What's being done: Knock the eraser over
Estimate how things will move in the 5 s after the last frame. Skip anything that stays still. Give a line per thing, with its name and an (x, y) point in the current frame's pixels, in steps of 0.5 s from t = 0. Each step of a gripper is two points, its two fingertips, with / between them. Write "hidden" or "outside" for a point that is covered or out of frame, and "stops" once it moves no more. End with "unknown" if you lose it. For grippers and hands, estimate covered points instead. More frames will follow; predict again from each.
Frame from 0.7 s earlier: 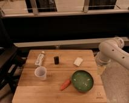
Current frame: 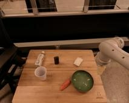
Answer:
robot gripper: (100, 75)/(99, 73) (99, 73)/(98, 72) (98, 72)/(96, 70) (97, 70)/(95, 69) (95, 69)/(94, 67) (94, 67)/(93, 66) (93, 66)/(92, 64) (92, 64)/(91, 63) (91, 63)/(90, 61) (90, 62)/(89, 60) (89, 61)/(88, 59)

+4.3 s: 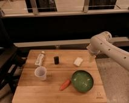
robot gripper: (91, 62)/(89, 61) (89, 61)/(88, 60) (88, 60)/(87, 59) (87, 59)/(86, 58) (85, 59)/(84, 57) (84, 58)/(83, 56) (83, 57)/(82, 55) (81, 56)/(81, 54) (80, 55)/(79, 53) (79, 54)/(78, 53) (78, 53)/(77, 52)

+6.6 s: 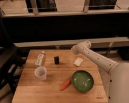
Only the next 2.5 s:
robot gripper: (72, 55)/(72, 53) (69, 55)/(68, 54) (66, 56)/(65, 54) (62, 56)/(62, 55) (61, 57)/(60, 55) (59, 57)/(59, 56)

